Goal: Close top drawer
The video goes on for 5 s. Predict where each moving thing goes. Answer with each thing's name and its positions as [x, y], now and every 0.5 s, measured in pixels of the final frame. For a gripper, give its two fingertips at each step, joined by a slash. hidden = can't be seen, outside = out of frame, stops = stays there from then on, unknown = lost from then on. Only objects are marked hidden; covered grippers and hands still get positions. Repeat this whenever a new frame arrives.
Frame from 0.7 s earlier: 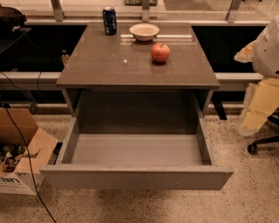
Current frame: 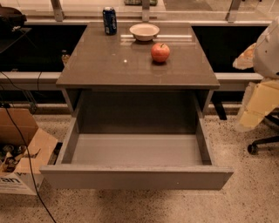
gray top drawer: [137, 139] [137, 139] [137, 139] [137, 139] [137, 139] [137, 139] [137, 136] [137, 131] [137, 126] [137, 124] [137, 118]
robot gripper: [234, 65]/[239, 129] [227, 109]/[229, 136] [222, 135]/[223, 146] [219, 151]/[220, 158] [215, 175]/[217, 180] [213, 188]/[215, 193] [208, 187]/[210, 193] [201, 180]/[204, 185] [195, 172]/[198, 178] [187, 161]/[189, 165] [180, 149]/[181, 154]

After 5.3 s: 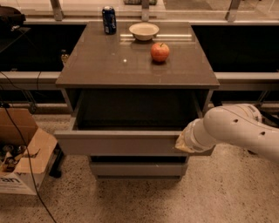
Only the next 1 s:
gray top drawer: [137, 115] [137, 106] [138, 97]
robot gripper: [176, 143]/[177, 147] [172, 126]/[170, 147] [169, 108]/[163, 146]

